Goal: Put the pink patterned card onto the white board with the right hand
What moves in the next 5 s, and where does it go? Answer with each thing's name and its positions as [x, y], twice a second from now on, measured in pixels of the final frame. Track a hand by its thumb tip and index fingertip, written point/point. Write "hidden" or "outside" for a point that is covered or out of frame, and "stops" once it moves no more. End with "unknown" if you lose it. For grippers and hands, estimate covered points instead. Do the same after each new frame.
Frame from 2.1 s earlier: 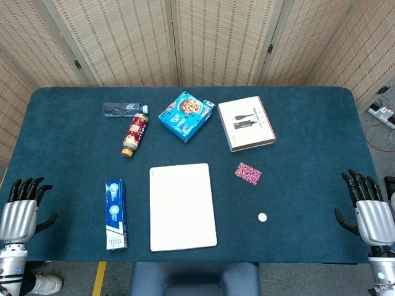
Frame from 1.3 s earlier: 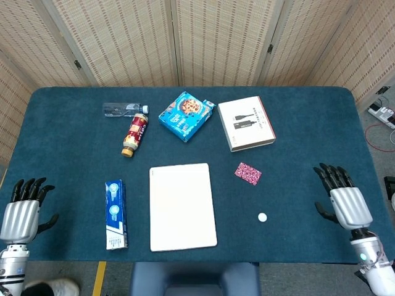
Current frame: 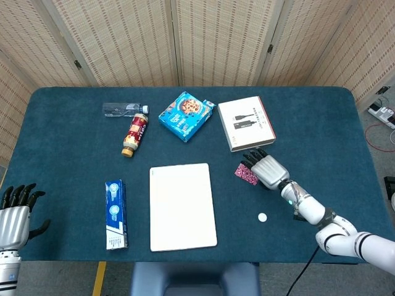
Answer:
pink patterned card: [248, 174] [248, 174] [248, 174] [248, 174] [248, 174] [250, 174] [252, 174] [243, 175] [212, 183] [191, 189] [189, 190]
left robot hand: [49, 220]/[45, 193] [49, 222]/[44, 195] [47, 223]/[42, 197] [47, 223]/[42, 197] [46, 224]/[41, 197] [47, 224]/[42, 198] [47, 224]/[42, 198] [47, 224]/[42, 197] [45, 224]/[39, 197] [43, 224]/[38, 198] [48, 223]/[43, 196]
right robot hand: [254, 181]/[241, 162] [246, 179]/[235, 168] [247, 179]/[236, 168] [248, 178]/[237, 168] [246, 178]/[236, 169] [247, 178]/[238, 169] [249, 177]/[240, 169] [238, 179]/[230, 172] [207, 185]/[198, 179] [194, 192]/[181, 183] [220, 201]/[200, 186]

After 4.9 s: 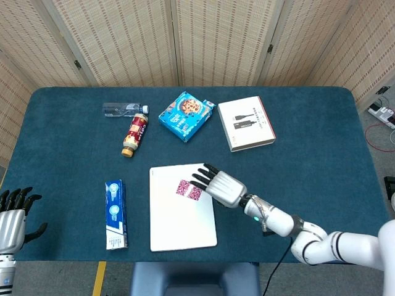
small white round magnet: hidden [262, 217] [262, 217] [262, 217] [262, 217] [262, 217] [254, 212] [225, 195] [204, 186] hidden hidden
left robot hand: [46, 223]/[41, 197] [54, 220]/[51, 193] [57, 220]/[53, 192] [56, 220]/[52, 193] [54, 222]/[51, 194] [54, 222]/[50, 196] [53, 222]/[49, 196] [53, 222]/[49, 195] [52, 223]/[48, 196] stops
right robot hand: [210, 196]/[190, 182] [259, 222]/[238, 203] [271, 225]/[258, 210] [268, 224]/[256, 211] [266, 223]/[255, 211] [265, 222]/[254, 211] [257, 217]/[246, 206] [229, 201]/[216, 189] [204, 192]/[192, 181] [193, 190]/[181, 179] [203, 184]/[190, 172]

